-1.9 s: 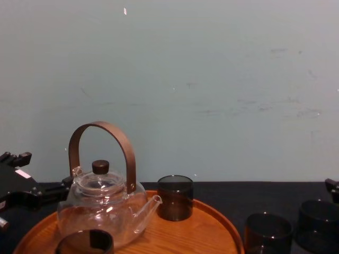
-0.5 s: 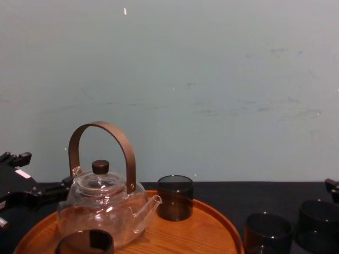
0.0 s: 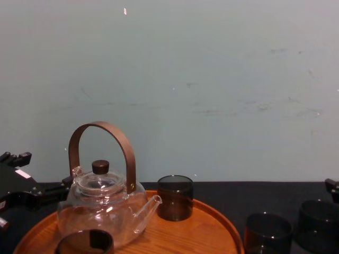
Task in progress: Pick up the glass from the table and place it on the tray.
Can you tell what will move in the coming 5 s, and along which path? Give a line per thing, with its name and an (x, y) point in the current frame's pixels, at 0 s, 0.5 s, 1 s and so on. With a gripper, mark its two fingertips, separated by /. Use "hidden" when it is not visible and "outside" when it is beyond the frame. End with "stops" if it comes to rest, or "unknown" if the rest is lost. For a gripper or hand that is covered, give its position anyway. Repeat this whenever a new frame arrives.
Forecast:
right gripper: (327, 184)/(338, 165) (320, 189)/(338, 169) (305, 204)/(338, 179) (285, 219)/(323, 193) (264, 232)/(302, 207) (258, 239)/(296, 215) (260, 245)/(298, 223) (257, 249)/(295, 228) (252, 252)/(293, 232) (248, 252)/(290, 233) (246, 248)/(286, 230)

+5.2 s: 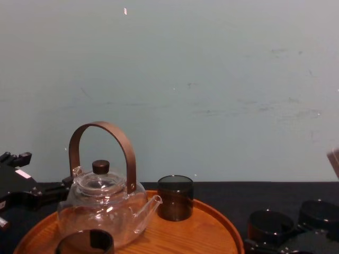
smoky glass cup: (271, 234) (270, 234) (270, 234) (263, 231) (252, 226) (235, 223) (202, 227) (179, 233) (169, 237) (163, 242) (157, 246)
right gripper: (246, 247)/(285, 228) (245, 246)/(283, 228) (245, 245)/(281, 229) (237, 241)/(273, 225) (225, 237)/(261, 219) (207, 235)/(244, 215) (173, 243)/(211, 219) (150, 250)/(189, 225) (141, 252)/(180, 231) (136, 253)/(174, 238) (130, 253)/(168, 244)

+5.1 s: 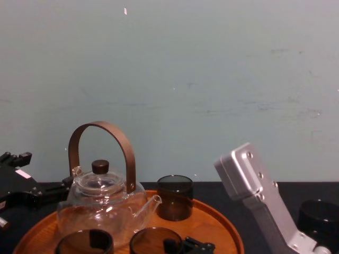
right gripper: (129, 253)/(166, 246) (126, 253)/(168, 244) (132, 253)/(175, 231) (161, 247)/(204, 217) (204, 237)/(245, 208) (253, 251)/(292, 227) (294, 252)/(331, 229) (320, 243)/(338, 222) (330, 234)/(338, 214) (317, 230)/(338, 210) (305, 227)/(338, 209)

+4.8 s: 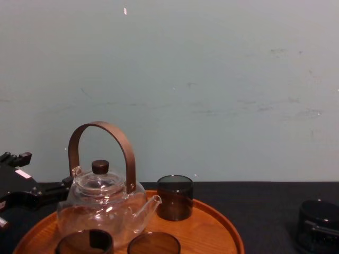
smoky glass cup: (320, 226) (320, 226) (319, 226) (317, 224) (317, 224) (316, 222) (308, 215) (298, 209) (289, 204) (280, 199) (263, 199)
right gripper: (307, 227)/(338, 209) (303, 226)/(338, 209) (298, 226)/(336, 210) (292, 228)/(331, 213) (293, 225)/(326, 216) (292, 224)/(325, 215) (284, 217)/(317, 207) (274, 212)/(306, 200) (265, 208)/(297, 195) (256, 203)/(288, 189) (238, 203)/(271, 187)

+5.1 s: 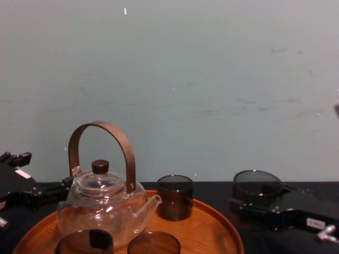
smoky glass cup: (256, 200) (233, 205) (221, 207) (214, 207) (210, 208) (206, 209) (205, 212) (205, 218) (204, 226) stops
right gripper: (232, 205)/(264, 188) (210, 211)/(242, 194) (200, 213)/(230, 195) (191, 214)/(222, 195) (187, 214)/(218, 196) (184, 216)/(215, 197) (183, 219)/(214, 200) (183, 220)/(215, 201) (184, 214)/(219, 193) (186, 198)/(227, 176) (232, 186)/(265, 167)

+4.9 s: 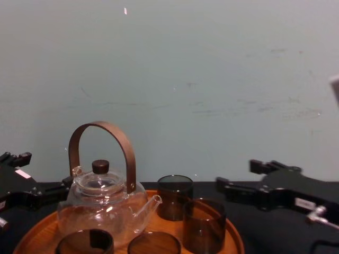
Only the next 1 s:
right gripper: (219, 185)/(252, 166) (283, 190)/(318, 173) (313, 191)/(338, 174)

